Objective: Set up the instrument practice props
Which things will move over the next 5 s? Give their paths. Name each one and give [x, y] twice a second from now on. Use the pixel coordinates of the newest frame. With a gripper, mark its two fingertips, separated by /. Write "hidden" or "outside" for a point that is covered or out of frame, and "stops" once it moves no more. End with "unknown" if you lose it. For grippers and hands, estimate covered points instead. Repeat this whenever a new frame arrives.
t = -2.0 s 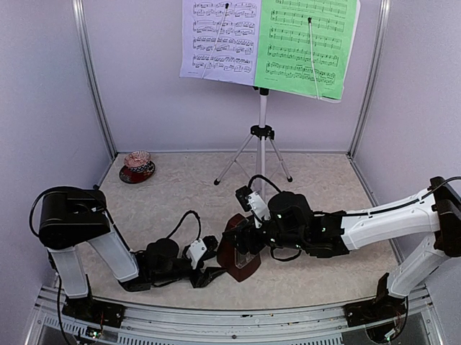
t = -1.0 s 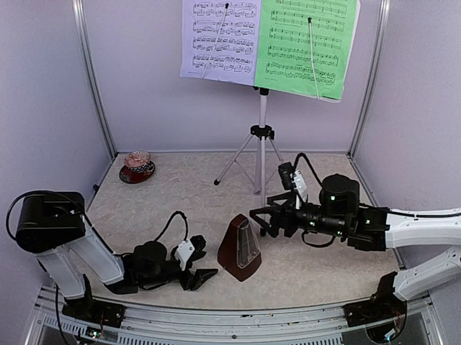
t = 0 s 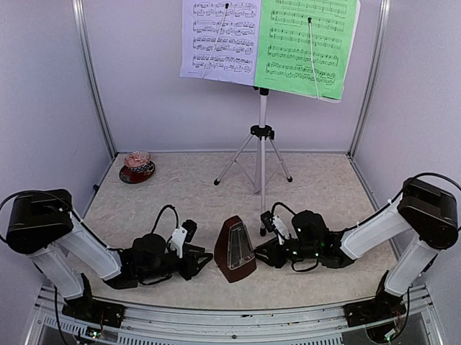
dark red wooden metronome: [235, 250] [221, 245] [211, 242] [211, 242] [214, 242] [217, 233] [214, 225] [212, 221] [210, 221] [211, 222] [214, 229]
clear plastic metronome cover: [240, 247] [218, 241] [204, 238] [204, 238] [207, 237] [207, 230] [203, 223] [201, 221] [200, 221] [201, 223] [203, 231]
robot's left gripper: [205, 251]/[212, 256] [168, 228]/[188, 232] [183, 226]/[209, 236] [196, 217]/[222, 227] [208, 222]/[227, 231] [210, 211]/[230, 226] [209, 202]/[229, 220] [206, 199]/[228, 216] [207, 199]/[228, 216] [205, 201]/[227, 217] [206, 209]/[227, 227]
robot's right gripper: [252, 254]/[256, 251] [226, 267]/[230, 263] [227, 270]/[235, 260] [230, 265]/[243, 252] [232, 259]/[245, 246] [233, 253]/[244, 242] [226, 243]/[235, 231] [224, 235]/[231, 228] [224, 236]/[226, 233] [228, 234]/[228, 234] [232, 236]/[232, 236]

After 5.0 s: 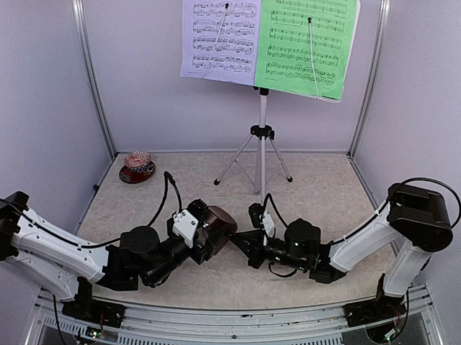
dark red wooden metronome: [214, 229] [218, 228] [225, 230] [226, 234] stops
clear plastic metronome cover: [203, 231] [207, 231] [218, 226] [220, 228] stops
robot's left gripper: [206, 209]/[227, 227] [209, 210]/[230, 227] [222, 204]/[241, 216] [227, 213]/[244, 226] [215, 209]/[238, 226] [208, 209]/[229, 225] [212, 204]/[228, 217] [217, 206]/[230, 217] [220, 206]/[230, 214] [218, 208]/[228, 216] [217, 208]/[227, 217]
robot's right gripper: [232, 236]/[232, 236] [236, 234]/[236, 234] [235, 246]/[244, 238] [243, 239]/[257, 225] [244, 222]/[262, 207] [231, 200]/[250, 187] [228, 199]/[243, 191] [224, 202]/[237, 197] stops

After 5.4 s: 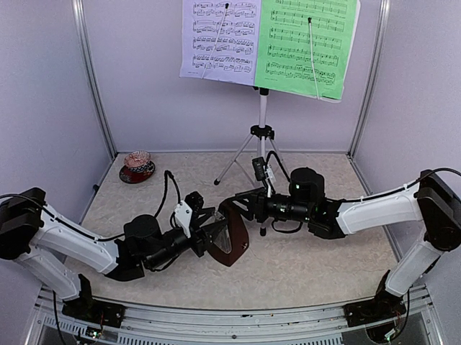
clear plastic metronome cover: [220, 231] [192, 229] [180, 235] [177, 239] stops
robot's left gripper: [216, 211]/[226, 221] [181, 195]/[192, 200] [175, 211]/[185, 212] [178, 216]/[191, 219] [182, 210]/[197, 213] [187, 222]/[201, 227] [193, 228]/[203, 233] [193, 227]/[203, 232] [190, 220]/[201, 225] [191, 217]/[203, 223] [192, 218]/[204, 224]
robot's right gripper: [230, 203]/[237, 199] [230, 203]/[238, 198] [224, 200]/[233, 193] [242, 209]/[254, 201] [237, 206]/[250, 198] [251, 221]/[264, 210] [247, 273]/[257, 262] [232, 258]/[243, 249] [228, 242]/[244, 229] [219, 223]/[237, 211] [222, 219]/[235, 211]

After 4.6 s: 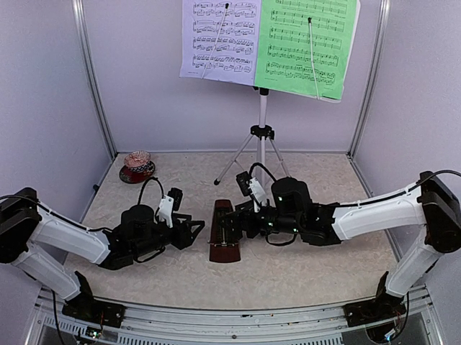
dark red wooden metronome: [225, 232] [224, 232] [223, 233] [223, 233] [223, 233] [223, 226] stops
robot's left gripper: [191, 218]/[204, 223] [193, 217]/[205, 223] [194, 217]/[206, 223] [190, 220]/[202, 226] [189, 222]/[201, 228] [189, 222]/[201, 227] [188, 222]/[201, 227] [187, 222]/[200, 228] [182, 217]/[200, 224] [177, 214]/[200, 221] [175, 212]/[198, 218]
robot's right gripper: [217, 221]/[235, 210] [223, 218]/[234, 212] [223, 230]/[240, 218] [235, 249]/[251, 237] [232, 256]/[248, 246] [234, 241]/[251, 231] [224, 227]/[244, 213] [217, 210]/[241, 197] [223, 208]/[248, 196] [239, 209]/[263, 199] [258, 207]/[283, 198]

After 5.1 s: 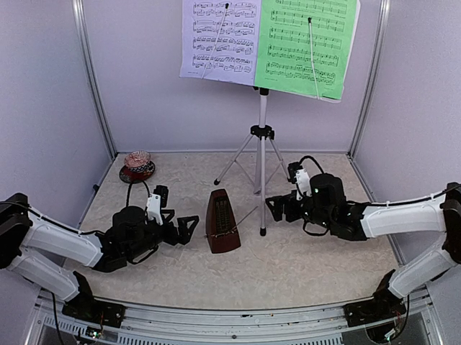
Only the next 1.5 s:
robot's left gripper: [174, 212]/[197, 218] [165, 204]/[188, 207] [134, 176]/[156, 169] [134, 200]/[154, 189]
robot's right gripper: [267, 200]/[292, 193] [298, 192]/[322, 188] [315, 185]/[336, 183] [322, 200]/[340, 202]

